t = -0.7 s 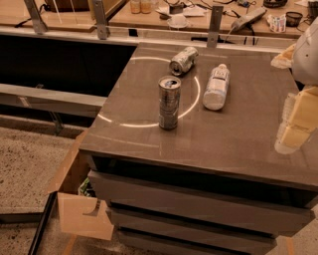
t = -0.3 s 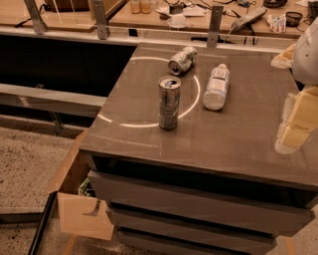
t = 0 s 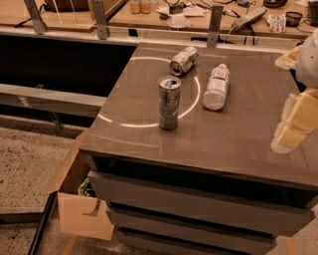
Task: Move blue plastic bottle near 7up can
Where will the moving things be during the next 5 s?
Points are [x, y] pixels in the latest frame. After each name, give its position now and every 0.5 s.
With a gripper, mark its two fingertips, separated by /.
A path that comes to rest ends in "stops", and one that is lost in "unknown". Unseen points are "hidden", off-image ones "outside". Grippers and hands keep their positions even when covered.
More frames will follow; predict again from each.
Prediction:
robot gripper: [277, 148]/[277, 63] [268, 153]/[299, 77] [252, 152]/[307, 88] [239, 146]/[307, 94] [237, 138]/[308, 92] [235, 123]/[305, 85] [234, 107]/[303, 79] [229, 93]/[296, 73] [217, 81]/[281, 67] [204, 81]/[264, 70] [199, 86]/[257, 75]

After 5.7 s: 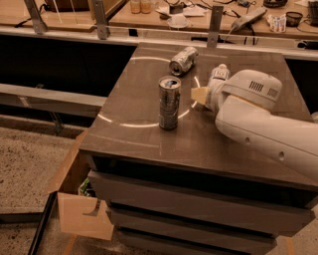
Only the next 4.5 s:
clear plastic bottle with blue-white label: [217, 88] [218, 84] [219, 81] [215, 72] [209, 71] [207, 70] stops
robot gripper: [193, 94]/[247, 82] [199, 93]/[238, 85] [205, 92]/[230, 87] [202, 84]/[226, 80] [197, 83]/[221, 78] [196, 82]/[219, 77] [194, 83]/[221, 77] [187, 85]/[230, 75] [188, 80]/[245, 66] [208, 71]/[266, 60]

